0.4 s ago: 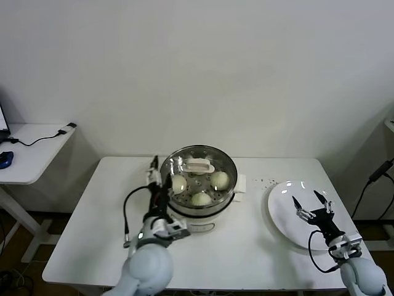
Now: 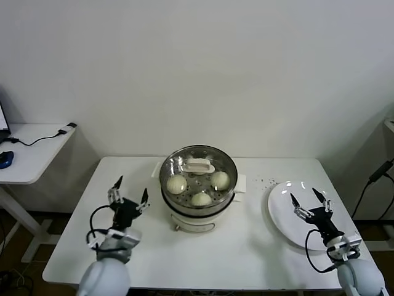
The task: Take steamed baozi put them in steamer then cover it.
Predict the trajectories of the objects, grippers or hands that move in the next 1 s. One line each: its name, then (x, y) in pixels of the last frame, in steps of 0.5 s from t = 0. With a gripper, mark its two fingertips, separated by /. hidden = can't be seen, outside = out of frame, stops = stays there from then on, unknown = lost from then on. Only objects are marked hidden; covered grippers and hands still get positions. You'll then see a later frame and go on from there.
robot's left gripper: (122, 176)/(146, 188) (86, 193)/(116, 195) (77, 202)/(108, 201)
robot's right gripper: (312, 191)/(290, 196) (308, 196)/(286, 201) (305, 198)/(282, 203)

